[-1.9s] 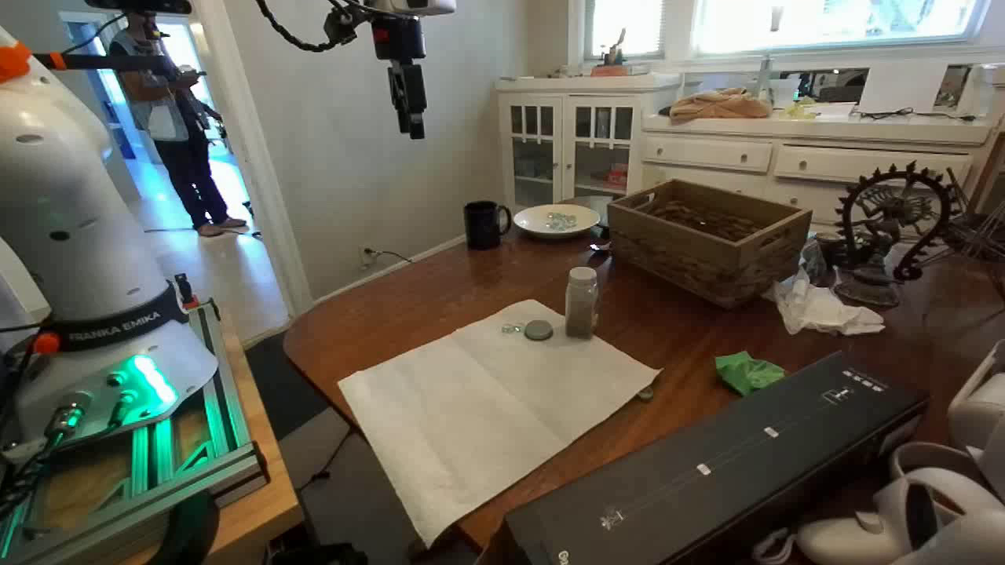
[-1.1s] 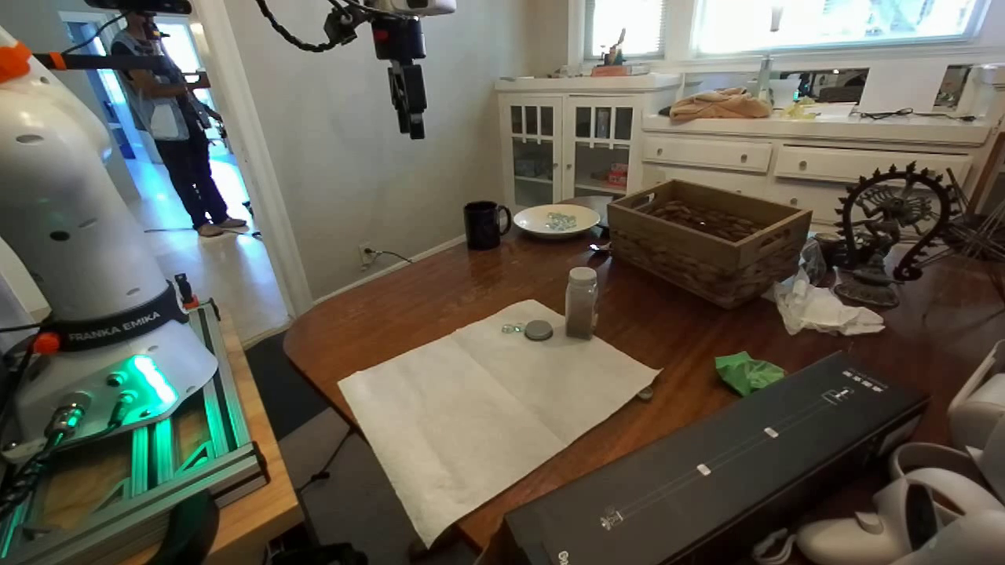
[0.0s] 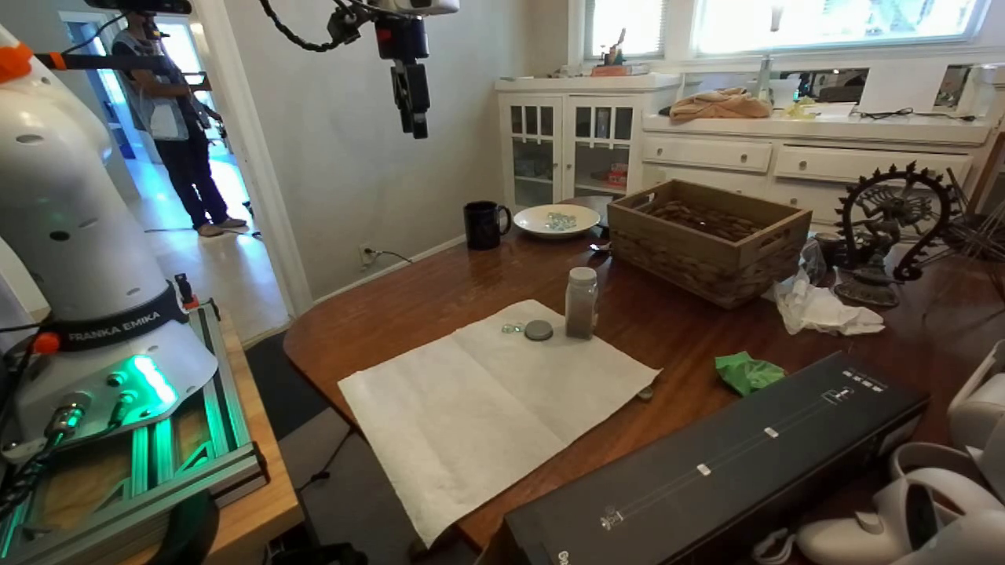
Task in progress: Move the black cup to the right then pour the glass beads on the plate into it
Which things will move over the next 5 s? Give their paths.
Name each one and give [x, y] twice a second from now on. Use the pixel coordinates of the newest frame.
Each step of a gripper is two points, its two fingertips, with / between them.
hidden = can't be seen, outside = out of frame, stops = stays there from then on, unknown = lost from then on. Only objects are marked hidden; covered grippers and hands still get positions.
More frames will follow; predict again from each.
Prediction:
black cup: [485, 224] [485, 224] [485, 224] [485, 224] [485, 224] [485, 224] [485, 224] [485, 224] [488, 226] [497, 217] [520, 200]
gripper: [422, 138]/[410, 133] [452, 149]/[438, 143] [480, 167]/[464, 159] [495, 187]/[482, 177] [497, 187]/[484, 177] [507, 202]/[493, 192] [498, 215]/[482, 207] [499, 222]/[485, 217] [495, 225]/[493, 224] [497, 217]/[495, 216] [523, 195]/[522, 194]

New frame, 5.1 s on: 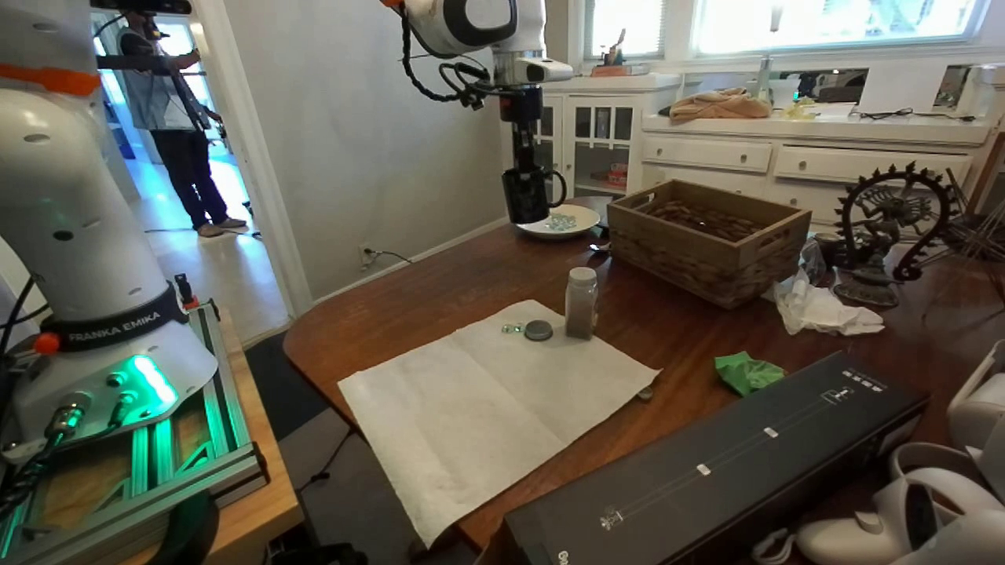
black cup: [528, 195] [531, 192] [561, 196] [573, 212] [576, 232] [577, 245] [576, 253] [577, 261] stops
gripper: [526, 192]/[526, 191] [525, 189]/[525, 188] [554, 191]/[555, 190] [565, 212]/[566, 210] [566, 236]/[568, 234] [564, 241]/[566, 239] [565, 255]/[567, 253] [565, 270]/[567, 268] [565, 267]/[568, 265] [560, 263]/[570, 252] [571, 255]/[576, 241]

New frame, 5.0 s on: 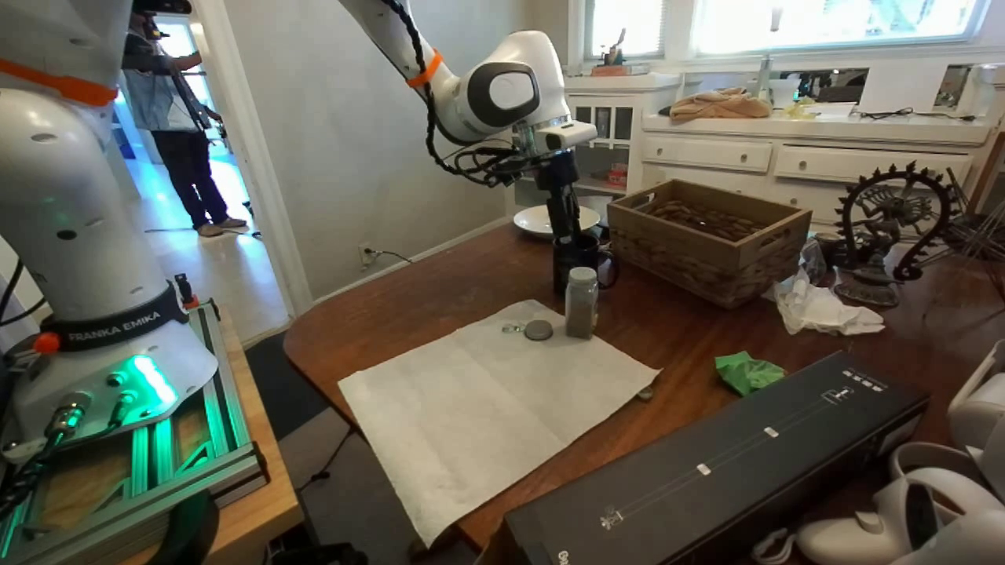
gripper: [571, 255]/[576, 241] [562, 242]/[557, 229] [547, 197]/[533, 188] [532, 209]/[514, 197] [541, 206]/[528, 188] [543, 230]/[536, 207] [543, 241]/[538, 217] [547, 240]/[540, 216] [550, 247]/[543, 222] stops

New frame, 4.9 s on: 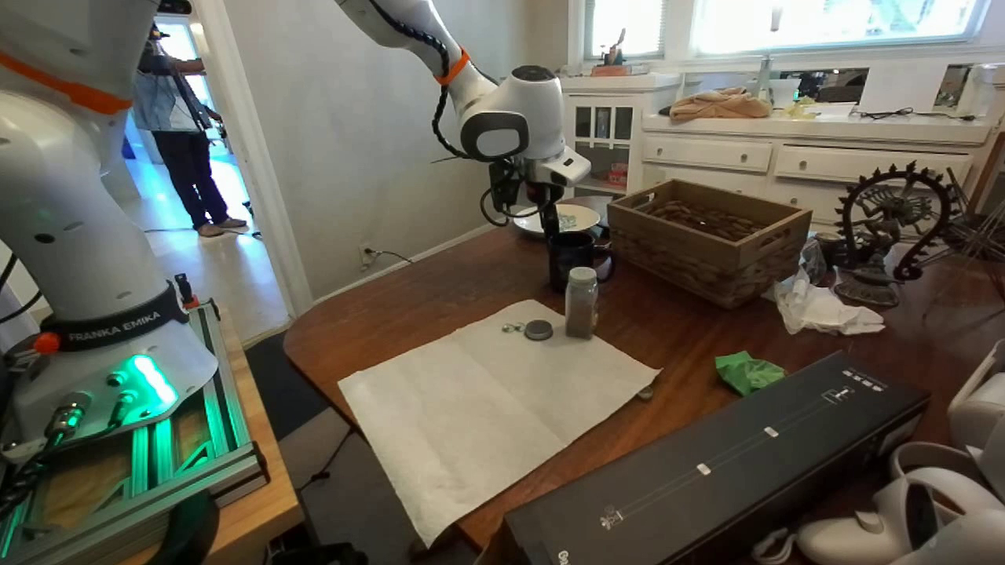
gripper: [552, 251]/[545, 226] [555, 249]/[549, 223] [554, 248]/[548, 222] [549, 245]/[544, 219] [554, 250]/[550, 221] [556, 256]/[552, 228] [557, 248]/[552, 220] [560, 242]/[556, 212] [562, 240]/[559, 209] [560, 245]/[557, 214] [559, 249]/[558, 224]

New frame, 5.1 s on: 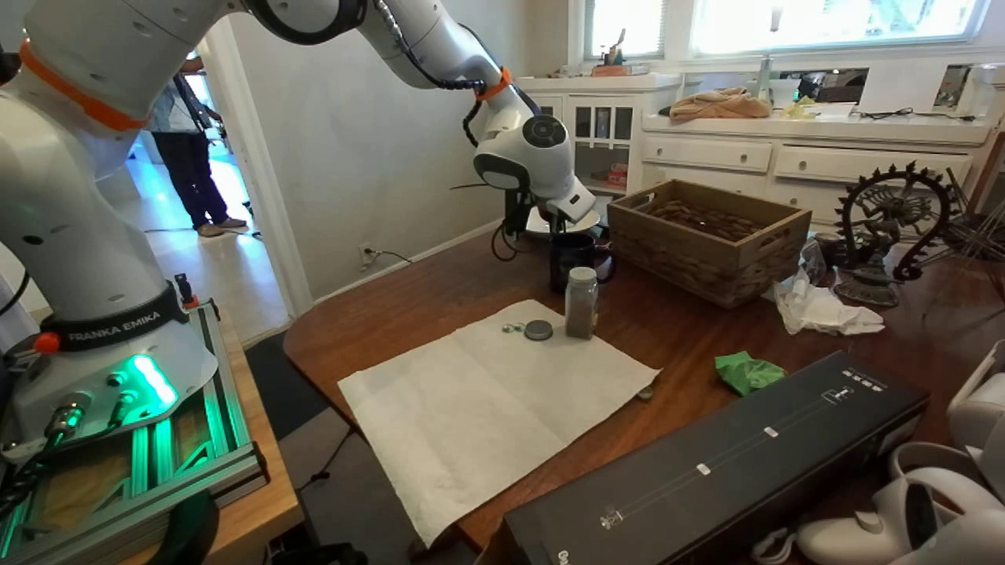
white plate with glass beads: [556, 220] [556, 219] [556, 213] [556, 207] [553, 201] [550, 190] [552, 177] [557, 173] [562, 168] [598, 145] [634, 135]
gripper: [560, 250]/[558, 226] [559, 243]/[558, 230] [560, 236]/[560, 230] [561, 227]/[560, 222] [561, 217]/[561, 214] [566, 209]/[565, 207] [566, 189]/[566, 186] [566, 177]/[566, 174] [565, 184]/[565, 181] [596, 159]/[596, 156] [617, 150]/[617, 146]

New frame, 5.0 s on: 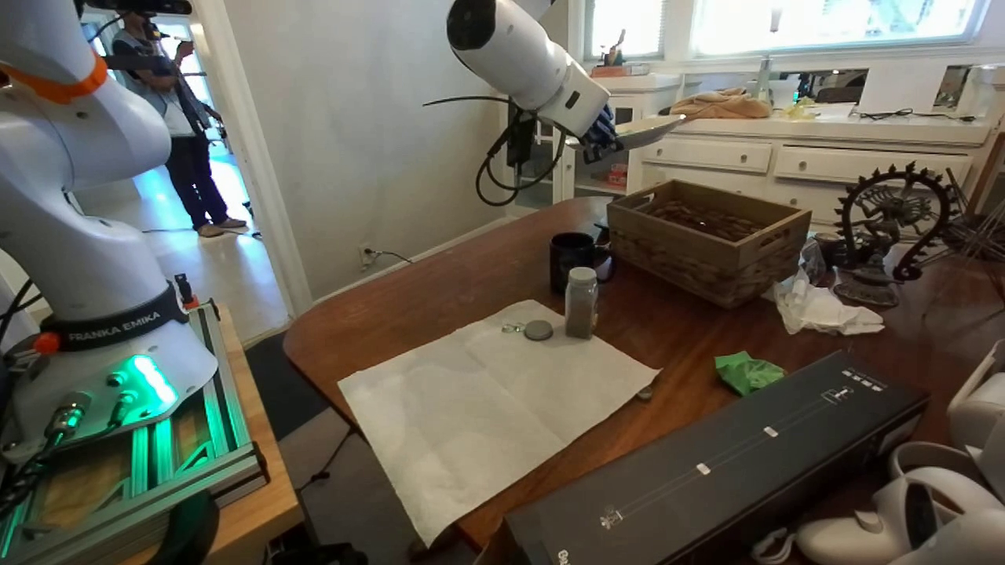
white plate with glass beads: [634, 135] [625, 150] [623, 173] [629, 185] [626, 194] [622, 205] [623, 206] [625, 209] stops
gripper: [617, 150]/[617, 146] [608, 166]/[608, 162] [601, 191]/[601, 187] [608, 193]/[608, 189] [606, 209]/[606, 205] [598, 220]/[598, 216] [596, 225]/[596, 220] [597, 226]/[597, 221] [596, 231]/[596, 226] [596, 231]/[596, 226] [590, 240]/[590, 235]

